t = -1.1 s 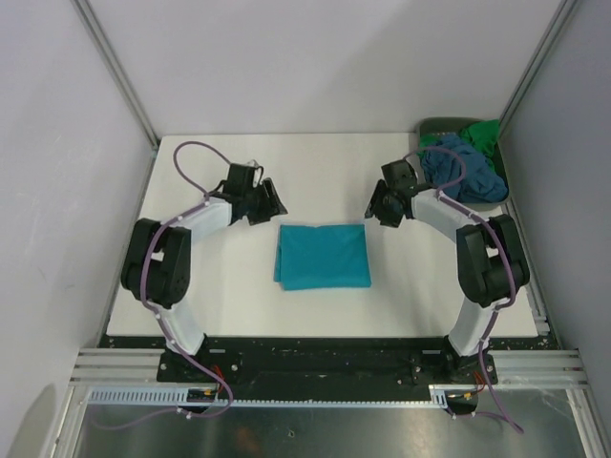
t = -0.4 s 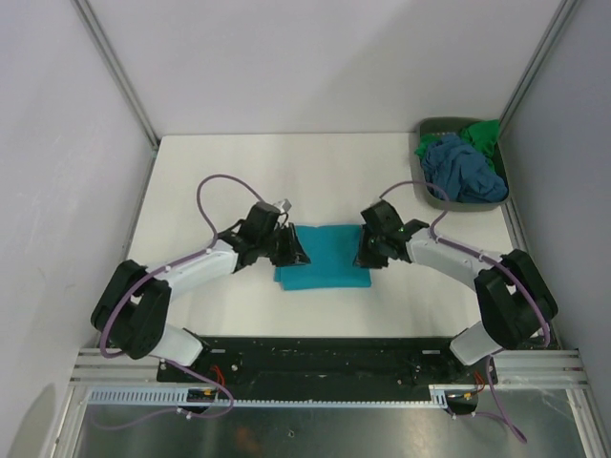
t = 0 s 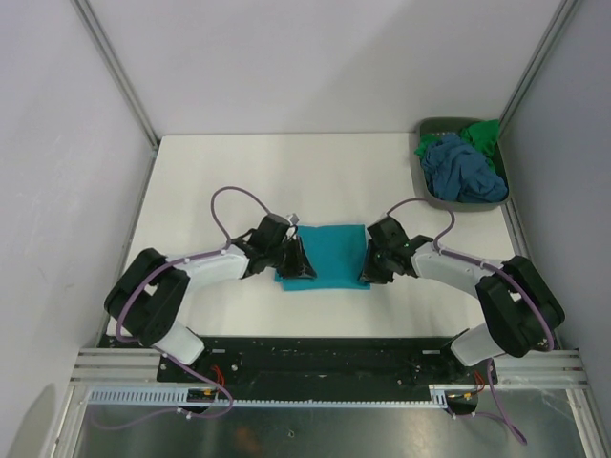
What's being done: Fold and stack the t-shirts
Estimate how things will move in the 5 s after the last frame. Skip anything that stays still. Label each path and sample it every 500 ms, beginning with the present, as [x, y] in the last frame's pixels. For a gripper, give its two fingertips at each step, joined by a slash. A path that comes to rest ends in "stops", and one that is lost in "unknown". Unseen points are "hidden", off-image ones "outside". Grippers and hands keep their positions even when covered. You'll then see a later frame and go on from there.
folded teal t-shirt: [323, 257] [323, 257] [323, 257] [324, 257] [308, 257] [265, 254] [229, 253] [205, 254] [191, 255] stops
robot's left gripper: [313, 276]/[316, 275] [281, 254]/[288, 250] [267, 263]/[279, 256] [281, 271]/[292, 267] [275, 267]/[275, 267] [224, 255]/[224, 255] [183, 255]/[183, 255] [163, 255]/[163, 255] [144, 248]/[160, 248] [192, 213]/[226, 209] [275, 240]/[306, 246]
robot's right gripper: [360, 279]/[364, 280] [361, 281]/[365, 282] [360, 277]/[365, 279] [363, 269]/[369, 271] [366, 266]/[372, 268] [366, 266]/[372, 267] [365, 269]/[371, 270] [364, 273]/[370, 274] [364, 273]/[370, 274] [357, 256]/[372, 260] [368, 237]/[385, 243]

